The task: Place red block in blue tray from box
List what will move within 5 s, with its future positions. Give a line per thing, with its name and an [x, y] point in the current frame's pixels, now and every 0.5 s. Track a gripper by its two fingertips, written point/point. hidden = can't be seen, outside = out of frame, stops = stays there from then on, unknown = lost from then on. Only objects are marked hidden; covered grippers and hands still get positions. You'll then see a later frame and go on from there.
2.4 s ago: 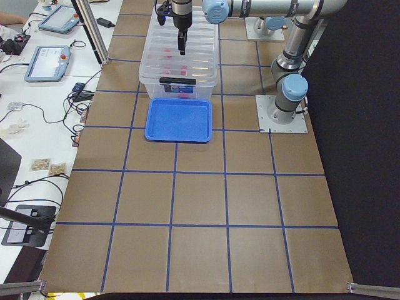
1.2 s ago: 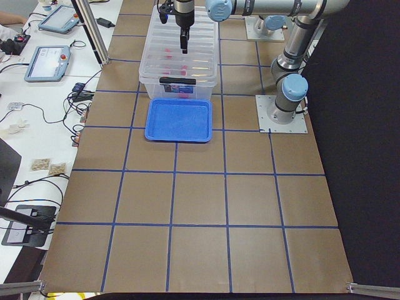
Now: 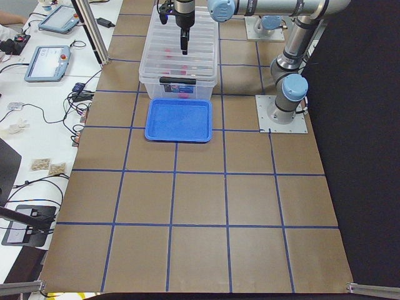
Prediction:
clear plastic box lid: [181, 43] [182, 39] [182, 35] [182, 29] [182, 26] [182, 23] [182, 21] [182, 20] stops
robot's left gripper: [185, 55]/[187, 41] [185, 56]/[187, 43] [185, 58]/[186, 45] [185, 63]/[186, 50] [183, 64]/[184, 51] [182, 64]/[183, 51] [183, 62]/[184, 49] [185, 62]/[187, 49] [184, 64]/[187, 52] [183, 73]/[186, 62] [184, 79]/[187, 70]
robot's right gripper: [188, 13]/[189, 5] [188, 11]/[188, 3] [188, 8]/outside [188, 3]/outside outside outside outside outside stops

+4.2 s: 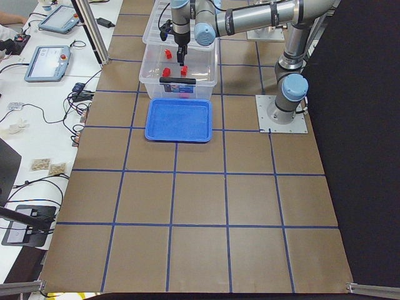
red block: hidden hidden hidden hidden hidden hidden hidden hidden [176, 74] [172, 75] [168, 77]
robot's left gripper: [183, 66]/[186, 55] [184, 75]/[186, 65] [184, 80]/[187, 70] [184, 83]/[187, 74] [185, 85]/[189, 77] [186, 87]/[189, 78] [185, 88]/[188, 80] [185, 86]/[187, 83] [181, 78]/[182, 75] [179, 59]/[179, 56] [174, 69]/[174, 65]

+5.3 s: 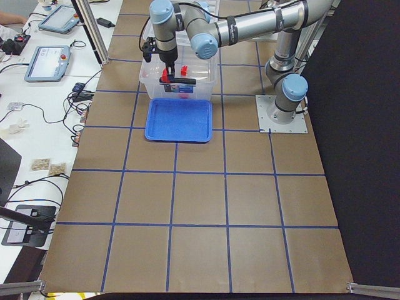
red block: [166, 78] [169, 93] [173, 109] [175, 121] [176, 123] stops
robot's left gripper: [173, 82]/[173, 78] [176, 109]/[176, 105] [178, 120]/[178, 116] [180, 125]/[181, 121] [179, 128]/[180, 118] [172, 118]/[174, 102] [175, 88]/[176, 73] [181, 68]/[182, 54] [187, 60]/[189, 46] [192, 60]/[193, 47] [193, 60]/[194, 47]

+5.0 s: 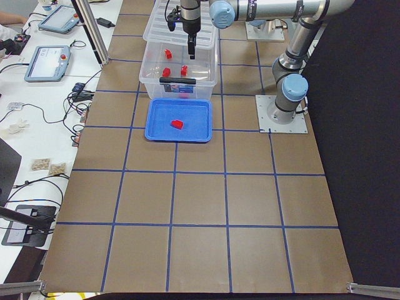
clear plastic box lid: [183, 17] [183, 18] [182, 19] [182, 21] [181, 23] [181, 24] [181, 26] [180, 28] [180, 30] [180, 32] [179, 34]
robot's right gripper: outside outside outside outside outside outside outside outside outside stops

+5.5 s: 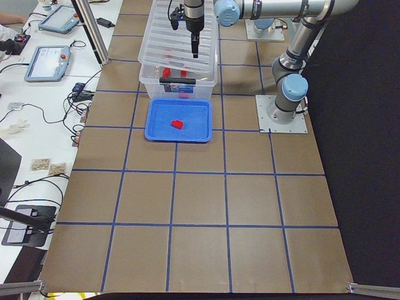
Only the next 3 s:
robot's right gripper: [187, 3]/outside [187, 4]/outside [186, 5]/[186, 0] [185, 7]/[184, 2] [182, 1]/outside outside outside

